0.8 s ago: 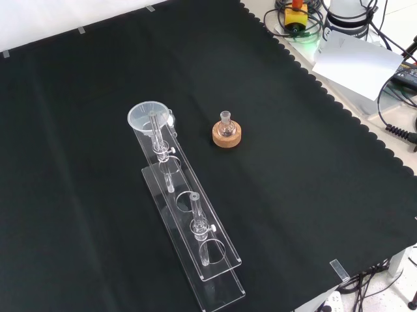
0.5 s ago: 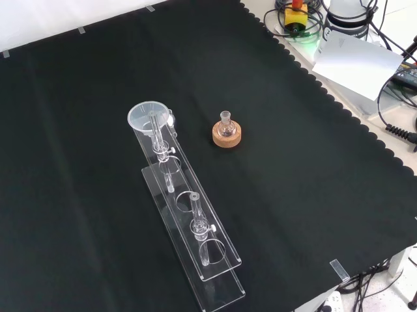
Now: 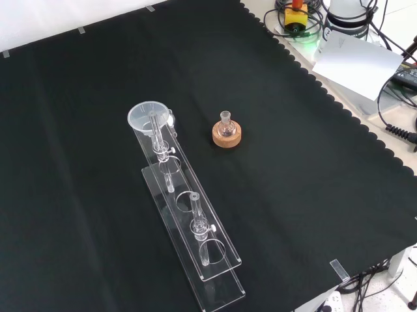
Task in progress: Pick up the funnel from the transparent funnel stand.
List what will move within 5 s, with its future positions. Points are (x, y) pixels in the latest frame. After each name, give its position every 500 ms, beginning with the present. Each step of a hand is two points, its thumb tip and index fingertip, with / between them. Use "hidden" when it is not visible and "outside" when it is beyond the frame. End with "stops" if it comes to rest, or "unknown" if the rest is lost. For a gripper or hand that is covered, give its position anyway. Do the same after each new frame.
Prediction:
white robot hand: outside outside outside (168, 20)/(120, 15) (162, 56)/(109, 53) (162, 91)/(104, 90) (172, 103)/(109, 106) (180, 105)/(114, 112) (180, 109)/(113, 117) (179, 113)/(113, 121) (177, 116)/(112, 125)

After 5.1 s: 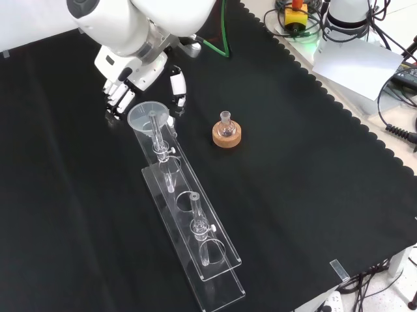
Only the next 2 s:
translucent plastic funnel: (149, 121) (149, 121) (150, 120) (154, 112) (154, 96)
white robot hand: (177, 117)/(112, 125) (175, 119)/(113, 130) (176, 120)/(119, 131) (180, 115)/(125, 122) (181, 101)/(124, 103)

